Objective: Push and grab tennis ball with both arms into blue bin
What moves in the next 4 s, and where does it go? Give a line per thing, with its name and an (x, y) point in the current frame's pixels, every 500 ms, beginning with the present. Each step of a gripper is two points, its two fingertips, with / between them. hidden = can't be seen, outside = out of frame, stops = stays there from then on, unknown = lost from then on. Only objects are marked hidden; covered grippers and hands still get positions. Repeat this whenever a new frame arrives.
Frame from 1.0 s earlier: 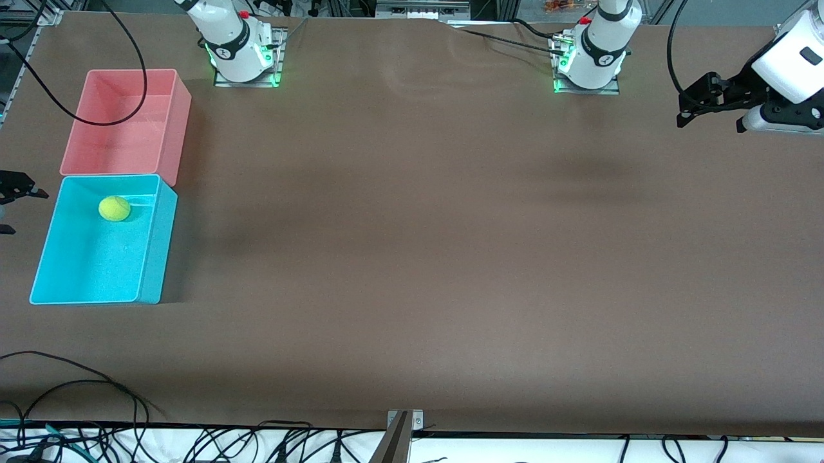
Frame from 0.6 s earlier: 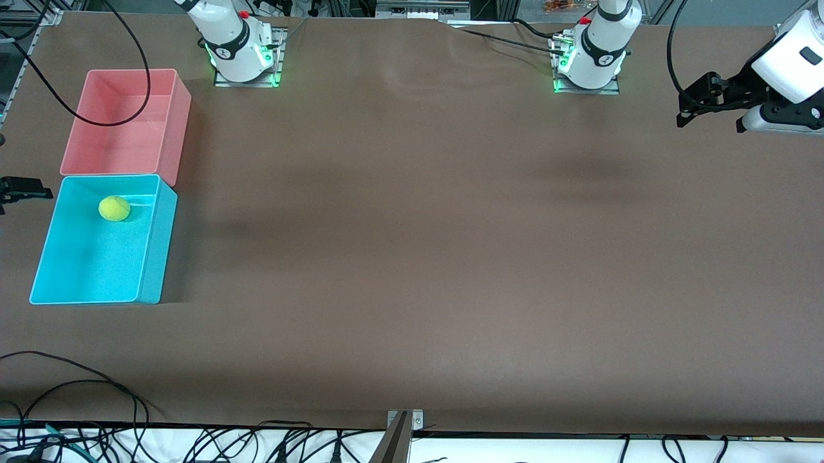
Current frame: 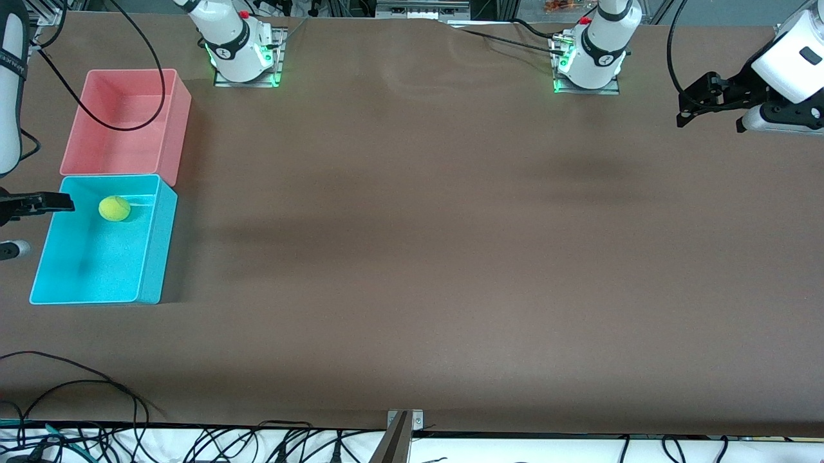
robot's right gripper: (20, 215)/(70, 206) (35, 223)/(84, 222) (31, 194)/(75, 203) (81, 181)/(120, 195) (76, 175)/(117, 189) (66, 164)/(106, 180) (65, 165)/(108, 174) (57, 164)/(104, 168) (56, 164)/(104, 168)

